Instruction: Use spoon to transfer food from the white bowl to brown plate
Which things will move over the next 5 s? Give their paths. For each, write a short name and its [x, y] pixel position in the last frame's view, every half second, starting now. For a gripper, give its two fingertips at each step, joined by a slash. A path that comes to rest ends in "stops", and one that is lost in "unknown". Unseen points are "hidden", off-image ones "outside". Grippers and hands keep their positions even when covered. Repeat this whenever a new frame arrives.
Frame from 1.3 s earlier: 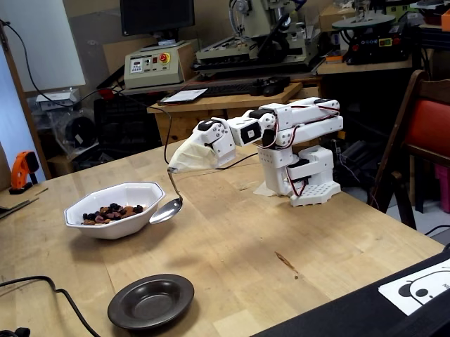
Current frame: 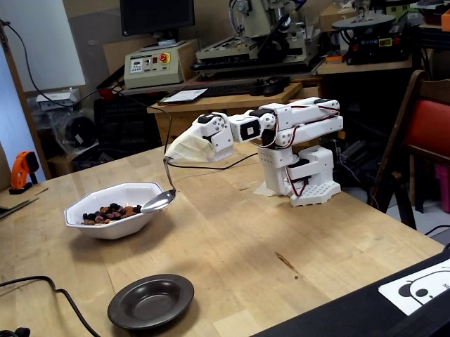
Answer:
bent metal spoon: [163, 193] [163, 193] [163, 193] [163, 193] [157, 168] [150, 143] [133, 138] [115, 133] [103, 132] [114, 150] [127, 167]
tape-wrapped gripper: [166, 160]/[165, 157] [166, 160]/[165, 157] [166, 160]/[165, 157] [166, 160]/[165, 157] [163, 135]/[163, 131] [160, 110]/[160, 106] [144, 104]/[143, 99] [127, 97]/[126, 93] [115, 96]/[115, 91] [128, 117]/[128, 113] [140, 136]/[140, 131]

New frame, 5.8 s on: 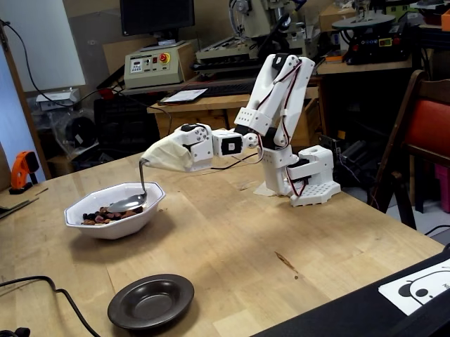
bent metal spoon: [134, 194] [122, 183] [115, 170] [117, 160] [127, 187] [120, 179] [119, 175] [119, 175] [130, 186] [141, 198] [133, 192]
tape-wrapped gripper: [142, 162]/[141, 158] [131, 153]/[130, 149] [123, 143]/[122, 140] [124, 136]/[124, 133] [128, 164]/[127, 161] [125, 159]/[124, 155] [124, 157]/[124, 153] [124, 157]/[124, 153] [133, 169]/[132, 165] [142, 181]/[141, 178] [135, 177]/[133, 174]

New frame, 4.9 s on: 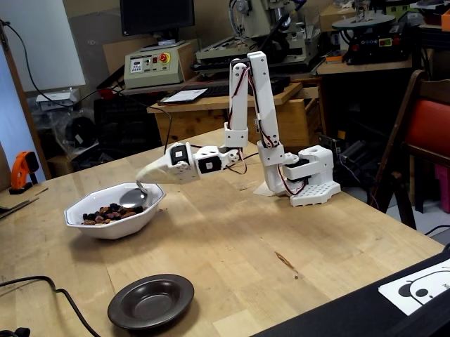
bent metal spoon: [136, 194] [120, 181] [119, 182] [119, 199] [123, 194] [128, 191] [130, 197] [129, 198] [126, 207] [125, 211] [124, 213]
tape-wrapped gripper: [137, 179]/[136, 176] [124, 168]/[123, 166] [124, 170]/[122, 167] [127, 187]/[125, 184] [127, 182]/[125, 179] [130, 180]/[128, 177] [133, 189]/[131, 186] [132, 191]/[131, 189] [131, 197]/[130, 194] stops

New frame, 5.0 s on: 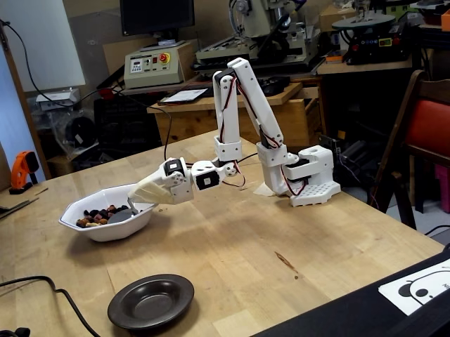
bent metal spoon: [124, 213] [126, 213] [125, 215] [123, 216] [122, 217] [119, 213] [115, 210] [117, 212] [119, 214] [119, 214] [112, 203]
purple dried fruit cube: hidden hidden hidden hidden [112, 227] [108, 225] [103, 220] [109, 222] [112, 224] [112, 224] [106, 212]
purple dried fruit cube: [98, 218] [98, 218] [100, 222] [103, 225] [105, 227] [102, 227] [57, 305] stops
tape-wrapped gripper: [129, 198]/[128, 194] [130, 199]/[129, 196] [128, 196]/[127, 193] [126, 193]/[125, 189] [124, 192]/[124, 187] [122, 185]/[122, 181] [121, 178]/[122, 174] [124, 185]/[123, 181] [124, 188]/[124, 184] [124, 188]/[124, 184] [119, 176]/[118, 172]

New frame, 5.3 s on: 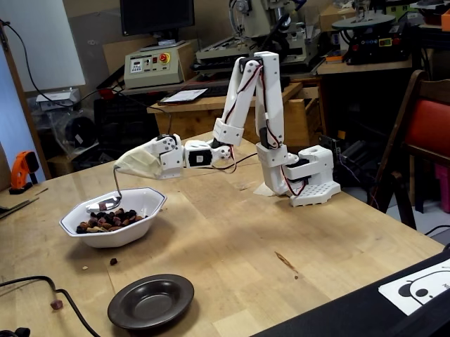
bent metal spoon: [108, 197] [111, 187] [124, 195] [149, 208] [172, 216] [172, 227] [169, 244] [165, 243] [165, 255] [157, 254] [146, 245]
purple dried fruit cube: [102, 205] [104, 196] [118, 208] [142, 222] [166, 231] [167, 242] [165, 258] [160, 256] [160, 267] [150, 266] [142, 260]
tape-wrapped gripper: [115, 168]/[115, 164] [116, 157]/[115, 152] [129, 162]/[128, 158] [153, 170]/[153, 166] [175, 174]/[175, 170] [174, 185]/[174, 181] [170, 201]/[170, 197] [169, 202]/[169, 198] [169, 214]/[169, 210] [168, 216]/[168, 211] [166, 214]/[165, 210]

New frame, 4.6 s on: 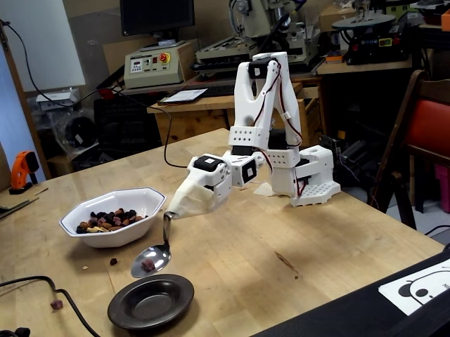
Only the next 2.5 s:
bent metal spoon: [155, 253] [143, 244] [136, 236] [141, 240] [159, 243] [155, 197]
purple dried fruit cube: [148, 265] [141, 258] [157, 302] [166, 305] stops
tape-wrapped gripper: [167, 216]/[167, 211] [165, 214]/[165, 210] [164, 213]/[163, 209] [165, 213]/[164, 210] [168, 204]/[168, 199] [167, 157]/[167, 152]

